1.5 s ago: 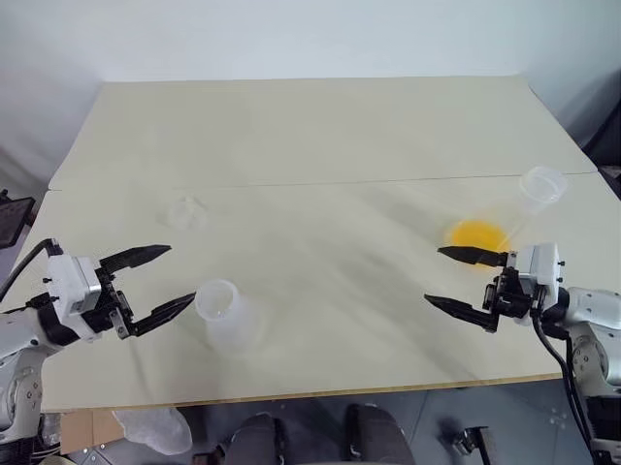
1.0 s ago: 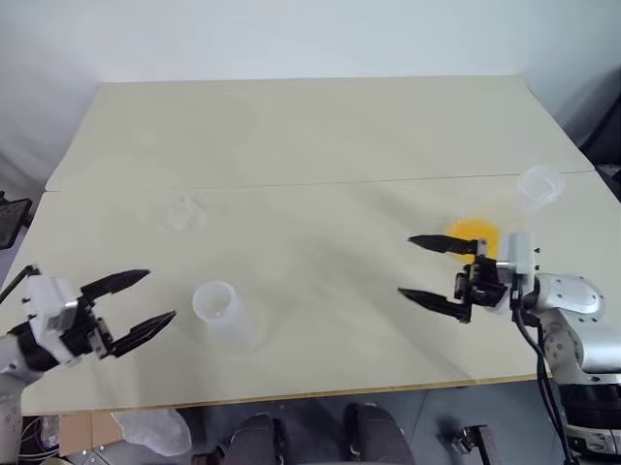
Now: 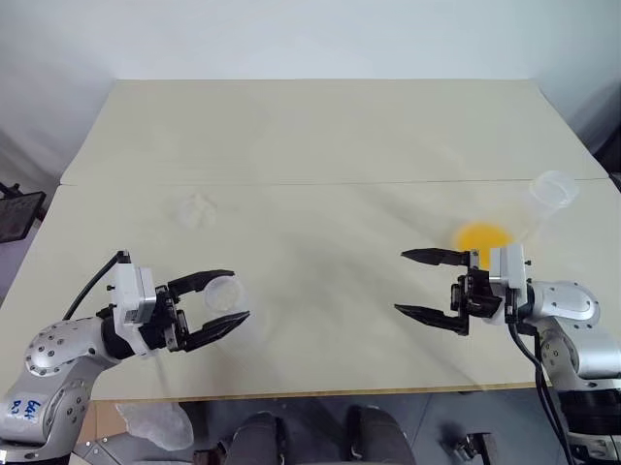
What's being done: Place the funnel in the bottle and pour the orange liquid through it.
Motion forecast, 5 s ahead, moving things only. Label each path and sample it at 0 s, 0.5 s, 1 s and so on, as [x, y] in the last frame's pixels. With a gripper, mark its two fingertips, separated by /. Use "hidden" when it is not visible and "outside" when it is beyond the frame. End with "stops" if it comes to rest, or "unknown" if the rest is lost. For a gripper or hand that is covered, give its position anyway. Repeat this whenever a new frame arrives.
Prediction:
small frosted plastic flask: [237, 314] [294, 279] [351, 244] [353, 238] stops
large clear conical flask: [510, 224] [516, 225] [521, 227] [522, 227] [520, 227] [518, 227] [516, 226] [517, 226] [518, 226] stops
left gripper: [236, 273]/[250, 313] [296, 240]/[313, 276] [357, 206]/[376, 239] [339, 207]/[359, 242] [309, 212]/[328, 251] [129, 256]/[174, 264] [173, 219]/[214, 227] [191, 202]/[231, 207] [192, 202]/[229, 206] [193, 202]/[228, 205] [195, 206]/[223, 208]
right gripper: [401, 254]/[394, 305] [434, 264]/[415, 312] [467, 275]/[437, 319] [459, 269]/[428, 311] [451, 260]/[421, 301] [402, 236]/[380, 282] [397, 231]/[378, 275] [403, 238]/[382, 281] stops

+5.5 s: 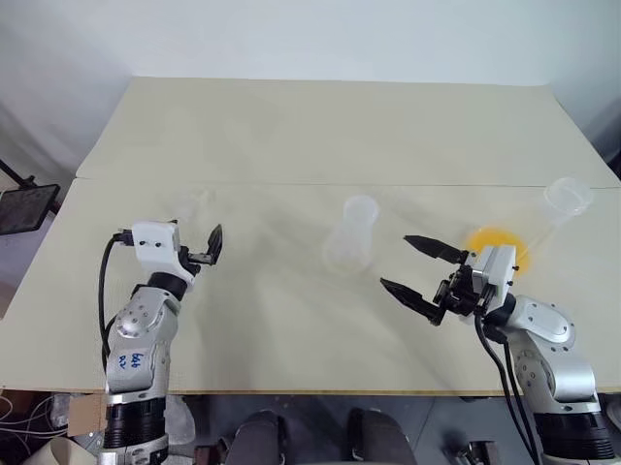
clear plastic funnel: [197, 203] [198, 203] [202, 201] [206, 175] [315, 151] [345, 187] [362, 201] [358, 201] stops
large clear conical flask: [524, 229] [519, 227] [522, 228] [519, 227] [521, 227] [522, 227] [520, 227] [517, 226] [514, 225] stops
left gripper: [177, 220]/[220, 224] [190, 202]/[231, 205] [205, 204]/[220, 207] [197, 183]/[202, 186] [290, 155]/[294, 162] [326, 178]/[327, 190] [339, 174]/[334, 212] [264, 195]/[275, 234] [251, 196]/[268, 233] [253, 192]/[273, 230] [255, 193]/[275, 232]
right gripper: [403, 237]/[379, 279] [402, 232]/[378, 274] [402, 236]/[379, 277] [406, 238]/[381, 279] [450, 244]/[415, 282] [454, 250]/[417, 285] [479, 250]/[438, 279] [591, 257]/[535, 264] [593, 213]/[540, 213] [569, 191]/[517, 189] [565, 185]/[514, 181]

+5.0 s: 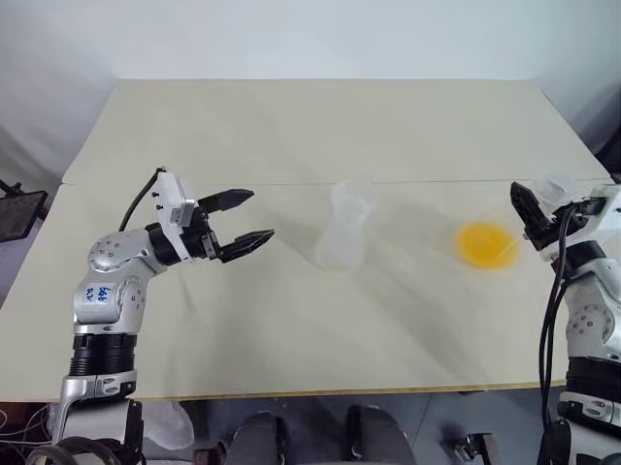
large clear conical flask: [512, 223] [433, 178] [420, 144] [418, 128] [418, 118] [420, 110] [420, 102] [420, 100] [421, 98] stops
left gripper: [255, 193]/[275, 232] [259, 190]/[280, 228] [266, 197]/[288, 235] [271, 204]/[293, 242] [273, 206]/[295, 244] [274, 204]/[297, 242] stops
right gripper: [565, 185]/[514, 181] [458, 134]/[406, 155] [395, 121]/[374, 170] [375, 117]/[367, 170] [367, 119]/[367, 170] [364, 116]/[366, 167] [361, 114]/[365, 164] stops

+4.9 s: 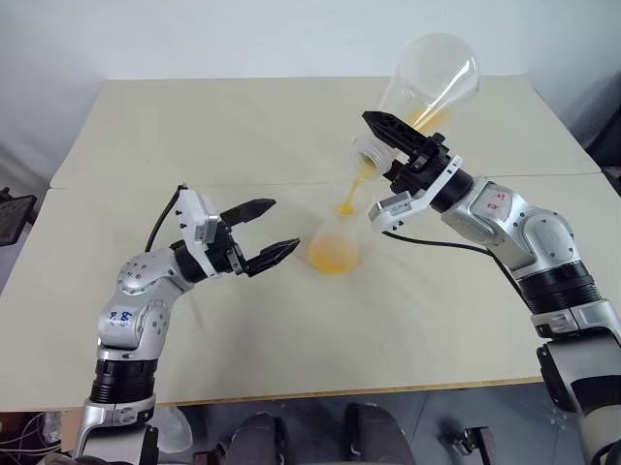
large clear conical flask: [423, 94] [423, 94] [422, 93] [421, 92] [423, 88] [427, 95] [447, 141] [513, 196] [574, 242] [576, 244] [580, 247]
left gripper: [277, 201]/[300, 239] [278, 201]/[302, 240] [278, 200]/[303, 239] [279, 199]/[304, 237] [282, 197]/[306, 236] [282, 196]/[307, 234] [282, 195]/[307, 234] [285, 198]/[307, 237] [286, 200]/[307, 239] [286, 200]/[307, 239] [255, 220]/[276, 260]
right gripper: [362, 113]/[368, 162] [362, 113]/[368, 162] [360, 115]/[368, 162] [359, 116]/[368, 162] [360, 116]/[369, 162] [375, 112]/[377, 156] [451, 90]/[418, 124] [543, 143]/[508, 157] [619, 201]/[590, 197] [619, 184]/[616, 178] [520, 184]/[501, 207]

